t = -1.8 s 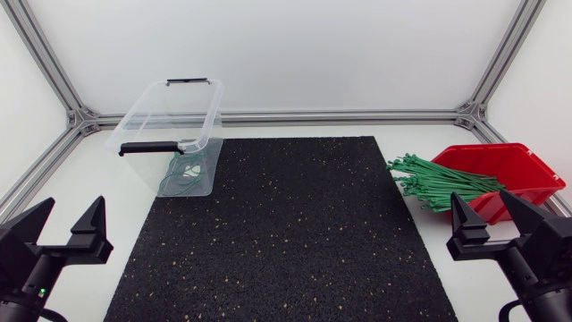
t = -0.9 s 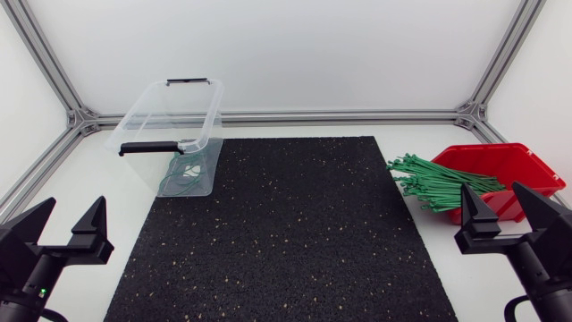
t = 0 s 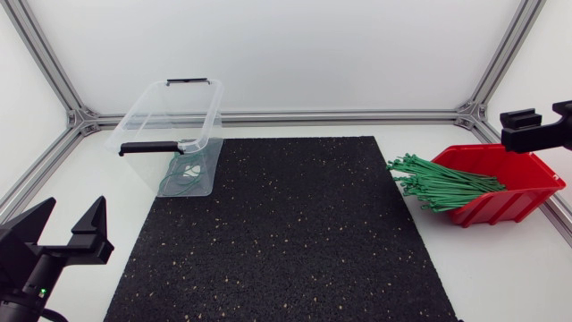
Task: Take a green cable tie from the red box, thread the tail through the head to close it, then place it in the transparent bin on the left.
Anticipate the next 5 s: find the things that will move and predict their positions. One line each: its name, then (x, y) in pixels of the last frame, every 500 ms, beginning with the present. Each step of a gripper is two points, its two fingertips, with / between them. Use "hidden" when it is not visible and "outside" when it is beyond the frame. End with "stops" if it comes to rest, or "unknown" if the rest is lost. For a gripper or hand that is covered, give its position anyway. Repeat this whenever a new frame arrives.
robot's right gripper: (497, 115)/(559, 105) (461, 150)/(498, 122) (444, 177)/(456, 150) (443, 204)/(444, 184) (443, 214)/(442, 203) (441, 212)/(441, 205) (440, 208)/(440, 205) (442, 205)/(442, 204) (440, 215)/(440, 199) (438, 211)/(438, 203) (436, 211)/(436, 210)

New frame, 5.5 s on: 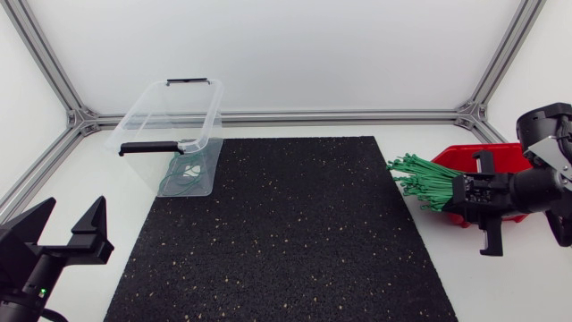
green cable tie: (472, 199) (482, 187) (494, 165) (470, 132) (413, 120) (345, 148) (277, 176) (263, 184) (268, 201) (282, 195) (281, 199)
robot's right gripper: (441, 211)/(441, 211) (447, 186)/(447, 186) (464, 129)/(464, 129) (461, 57)/(461, 57) (373, 37)/(373, 37) (285, 59)/(285, 59) (240, 86)/(240, 86) (233, 112)/(233, 112) (271, 134)/(271, 134) (292, 138)/(298, 138) (299, 155)/(315, 147)

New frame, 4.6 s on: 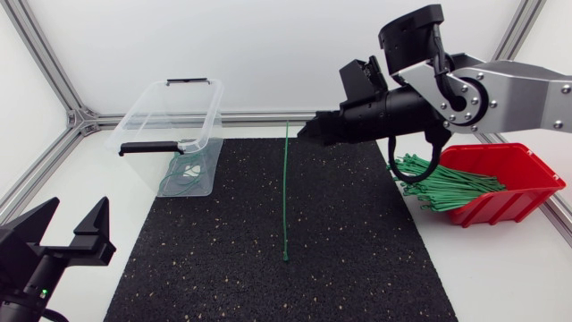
green cable tie: (285, 192) (280, 201) (275, 207) stops
robot's right gripper: (295, 137)/(302, 136) (299, 160)/(315, 148) (301, 182)/(309, 152) (298, 224)/(291, 192) (290, 234)/(277, 207) (278, 234)/(263, 210) (271, 246)/(257, 227) (274, 249)/(264, 235) (272, 249)/(270, 246) (269, 260)/(260, 248) (262, 252)/(252, 239)

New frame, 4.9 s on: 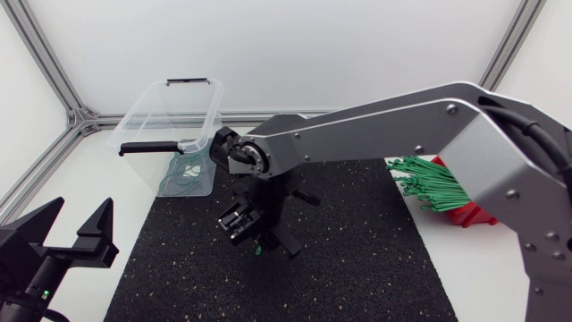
green cable tie: (277, 207) (277, 207) (290, 212) (294, 218) (296, 218) (290, 205) (293, 211) (307, 226) (305, 235) stops
robot's left gripper: (65, 199)/(117, 200) (65, 199)/(117, 200) (65, 199)/(117, 200) (67, 199)/(119, 201) (69, 199)/(120, 201) (74, 199)/(124, 202) (93, 204)/(137, 213) (99, 204)/(142, 214) stops
robot's right gripper: (263, 253)/(253, 241) (264, 257)/(254, 246) (265, 254)/(260, 248) (263, 254)/(263, 253) (248, 245)/(248, 245) (241, 218)/(241, 218) (235, 209)/(235, 209) (248, 220)/(248, 220) (245, 245)/(246, 242) (251, 254)/(252, 241) (257, 250)/(257, 237)

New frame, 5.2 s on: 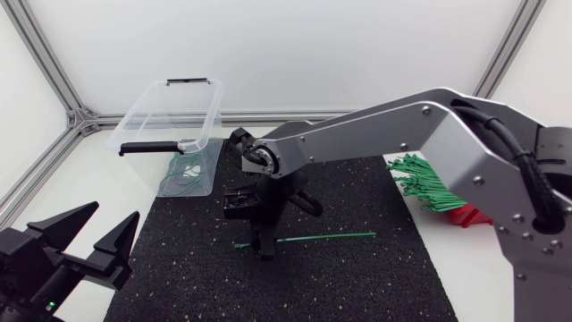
green cable tie: (305, 238) (304, 229) (303, 220) (303, 208) (301, 186) (291, 161) (276, 146) (261, 131) (256, 127) (253, 126) (249, 129)
robot's left gripper: (101, 204)/(143, 215) (101, 204)/(144, 215) (102, 204)/(144, 215) (114, 196)/(151, 207) (127, 157)/(157, 163) (149, 123)/(177, 121) (182, 112)/(205, 102) (202, 97)/(222, 79) (205, 75)/(220, 55) (206, 70)/(217, 56) (209, 70)/(215, 61)
robot's right gripper: (257, 250)/(257, 238) (256, 247)/(256, 245) (260, 241)/(260, 240) (254, 201)/(254, 200) (255, 165)/(255, 164) (246, 131)/(246, 131) (227, 102)/(228, 101) (218, 87)/(219, 86) (214, 81)/(215, 80) (212, 75)/(213, 75) (211, 82)/(212, 81)

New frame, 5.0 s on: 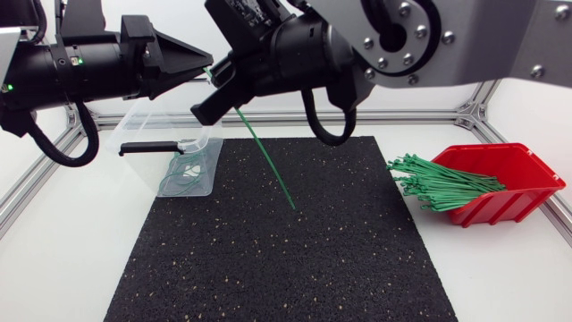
green cable tie: (249, 129) (249, 129) (248, 130) (243, 135) (240, 137) (246, 136) (251, 133) (251, 133) (247, 138) stops
robot's left gripper: (209, 70)/(215, 61) (210, 70)/(214, 64) (213, 71)/(215, 68) (214, 73)/(217, 70) (211, 68)/(214, 66) (215, 65)/(217, 62) (206, 66)/(210, 62) (220, 71)/(225, 66) stops
robot's right gripper: (211, 82)/(212, 81) (210, 80)/(211, 80) (210, 81)/(211, 81) (205, 84)/(206, 84) (210, 84)/(211, 84) (215, 84)/(216, 84) (226, 74)/(227, 74) (222, 74)/(222, 74) (217, 80)/(218, 79) stops

